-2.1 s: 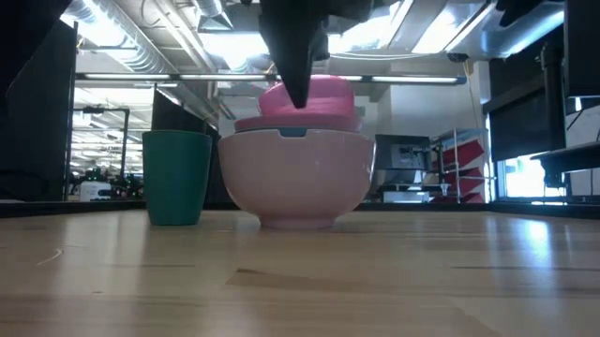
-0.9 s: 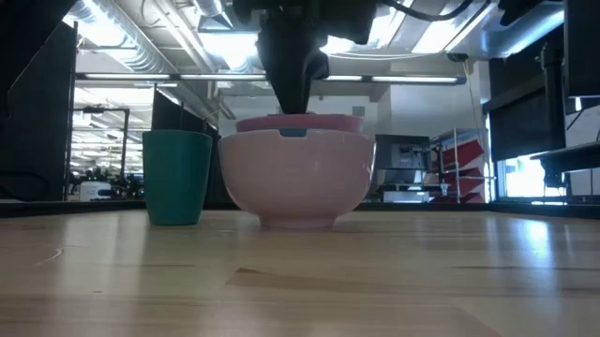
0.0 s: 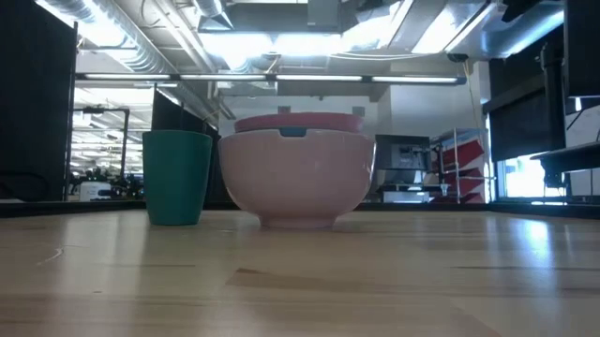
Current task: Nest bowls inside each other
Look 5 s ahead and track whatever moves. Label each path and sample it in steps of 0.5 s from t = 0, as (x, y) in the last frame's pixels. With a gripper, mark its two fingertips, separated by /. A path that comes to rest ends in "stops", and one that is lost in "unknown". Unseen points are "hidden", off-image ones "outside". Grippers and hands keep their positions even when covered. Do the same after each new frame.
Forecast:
orange cup: hidden hidden hidden hidden hidden hidden (118, 22) (156, 48) (180, 83) (177, 111) (172, 137)
robot's left gripper: outside outside outside outside outside outside outside (179, 62)/(179, 62) (177, 97)/(177, 97) (188, 112)/(188, 112) (182, 145)/(182, 145)
robot's right gripper: outside/(499, 10) outside/(496, 7) outside outside outside outside outside outside/(482, 5) stops

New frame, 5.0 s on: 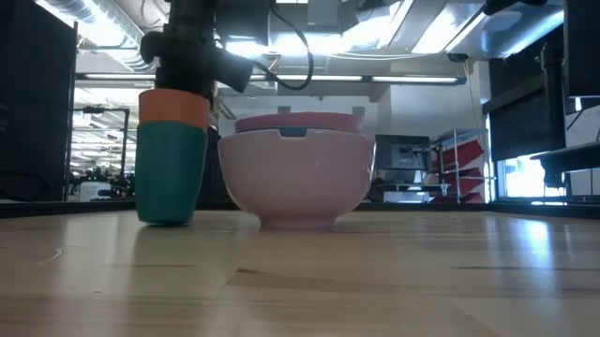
robot's left gripper: (182, 145)/(182, 145) (187, 148)/(186, 148) (175, 148)/(173, 146) (189, 135)/(187, 132) (203, 69)/(200, 64) outside outside outside outside outside outside
robot's right gripper: outside/(481, 3) outside/(481, 2) outside/(481, 3) outside/(481, 2) outside outside outside outside outside outside outside

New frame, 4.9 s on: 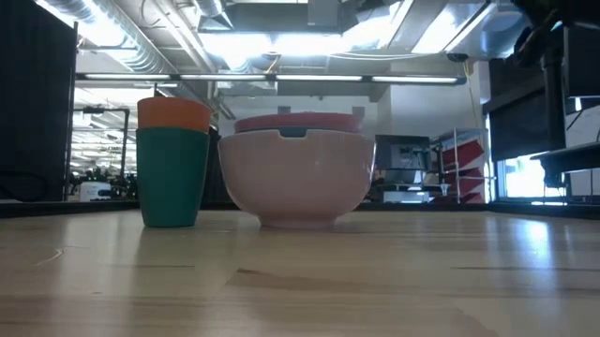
robot's left gripper: outside outside outside outside outside (133, 11)/(133, 11) (168, 75)/(168, 75) (171, 79)/(171, 79) (171, 79)/(171, 79) (171, 79)/(171, 79) (163, 120)/(163, 120)
robot's right gripper: outside outside outside outside outside outside outside (491, 23)/(491, 23) (514, 44)/(514, 44) (521, 57)/(521, 57) (520, 57)/(520, 57)

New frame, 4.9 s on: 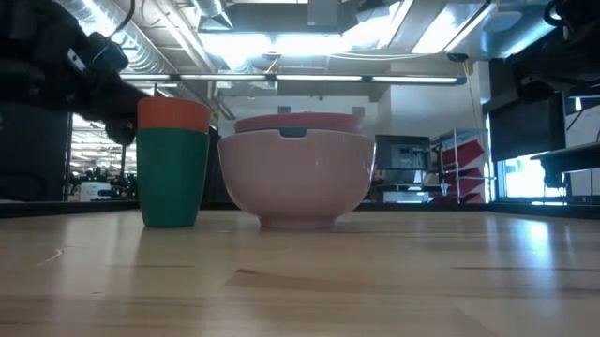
robot's left gripper: (167, 107)/(167, 107) (157, 139)/(157, 139) (156, 142)/(156, 142) (155, 139)/(155, 139) (155, 101)/(155, 101) (152, 81)/(152, 81) stops

